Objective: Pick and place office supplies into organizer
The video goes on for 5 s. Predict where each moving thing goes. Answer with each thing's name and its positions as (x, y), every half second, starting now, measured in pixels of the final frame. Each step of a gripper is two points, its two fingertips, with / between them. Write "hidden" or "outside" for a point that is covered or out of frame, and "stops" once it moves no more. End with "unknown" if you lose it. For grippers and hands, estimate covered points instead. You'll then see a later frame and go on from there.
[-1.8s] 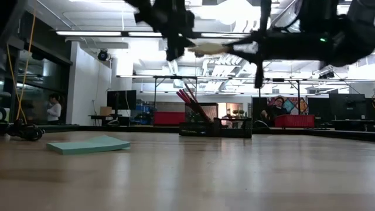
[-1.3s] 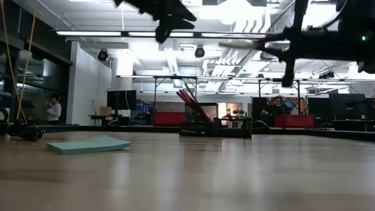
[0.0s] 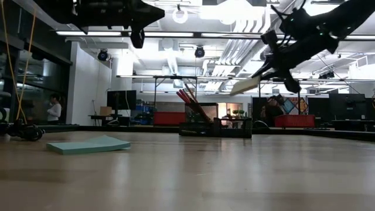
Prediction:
pale yellow sticky note pad: (245, 86) (239, 99) (234, 111) (234, 116) (234, 122) (233, 124) (234, 128) (234, 131) stops
robot's left gripper: (165, 14)/(165, 13) (164, 14)/(164, 13) (164, 13)/(163, 12) (163, 13)/(163, 12) (163, 14)/(163, 12) (163, 14)/(163, 13) (163, 13)/(163, 12) (163, 25)/(162, 24) (124, 84)/(124, 78) (93, 101)/(83, 86) (99, 130)/(90, 118)
robot's right gripper: (253, 79)/(253, 79) (242, 96)/(242, 96) (239, 103)/(239, 103) (237, 109)/(237, 110) (238, 117)/(239, 117) (230, 113)/(236, 117) (234, 115)/(242, 119) (215, 91)/(222, 97) (221, 85)/(226, 94) (237, 102)/(241, 111) (220, 92)/(224, 103)

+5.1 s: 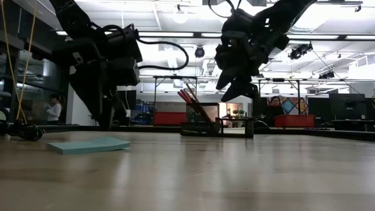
teal sticky note pad: (88, 145) (88, 145) (87, 145) (83, 147) (81, 148) (81, 148) (81, 148) (99, 151) (155, 148) (185, 145) (185, 145)
robot's left gripper: (106, 129)/(97, 116) (99, 142)/(91, 128) (102, 139)/(95, 123) (95, 146)/(88, 135) (119, 127)/(119, 127) (132, 97)/(132, 97) (39, 133)/(39, 133) (48, 152)/(48, 152) (136, 146)/(136, 146) (161, 104)/(161, 104) (120, 141)/(117, 125)
robot's right gripper: (218, 90)/(223, 101) (212, 87)/(218, 99) (211, 89)/(217, 99) (208, 87)/(214, 98) (208, 89)/(215, 99) (216, 91)/(222, 102) (217, 92)/(222, 102) (226, 97)/(231, 107) (258, 112)/(264, 119) (238, 89)/(244, 104) (233, 80)/(238, 101)

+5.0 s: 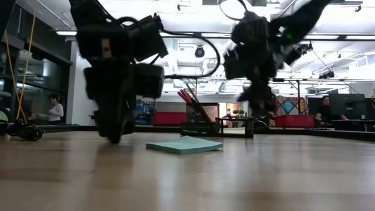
teal sticky note pad: (185, 145) (185, 145) (185, 145) (185, 145) (192, 144) (216, 145) (232, 146) (238, 138) (232, 127) (222, 114) (212, 101)
robot's left gripper: (120, 141)/(117, 125) (115, 148)/(114, 144) (136, 144)/(136, 143) (144, 140)/(144, 140) (141, 157)/(141, 157) (181, 146)/(181, 146) (194, 147)/(194, 147) (207, 138)/(207, 138) (200, 136)/(200, 136) (161, 145)/(161, 145) (160, 122)/(160, 122)
robot's right gripper: (233, 80)/(238, 101) (222, 94)/(231, 113) (228, 108)/(240, 125) (247, 132)/(261, 149) (231, 125)/(245, 144) (237, 125)/(251, 144) (238, 131)/(254, 149) (235, 118)/(249, 139) (243, 124)/(246, 129) (238, 125)/(238, 125) (223, 94)/(223, 94)

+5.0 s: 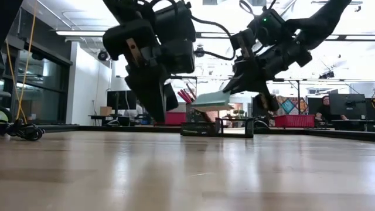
teal sticky note pad: (212, 101) (229, 100) (239, 103) (236, 114) (234, 121) (234, 126) (234, 129) stops
robot's left gripper: (160, 122)/(160, 122) (153, 112)/(153, 112) (155, 111)/(155, 111) (155, 111)/(155, 111) (155, 109)/(155, 109) (161, 108)/(161, 108) (200, 71)/(200, 71) outside outside (135, 23)/(135, 23) (120, 36)/(120, 35)
robot's right gripper: (223, 94)/(223, 94) (242, 87)/(242, 87) (251, 95)/(251, 95) (240, 103)/(240, 103) (239, 111)/(239, 111) (240, 112)/(247, 119) (221, 66)/(225, 80) (218, 23)/(217, 45) (258, 2)/(251, 27) outside/(275, 19) (293, 8)/(282, 33)

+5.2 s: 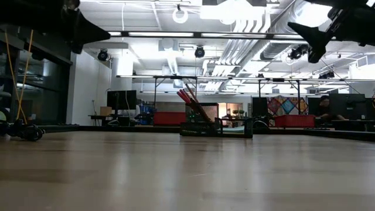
robot's left gripper: (112, 37)/(112, 37) (94, 42)/(94, 42) (89, 79)/(89, 79) stops
robot's right gripper: outside/(287, 24) (302, 11)/(291, 34) (294, 29)/(289, 51) (294, 42)/(289, 62) stops

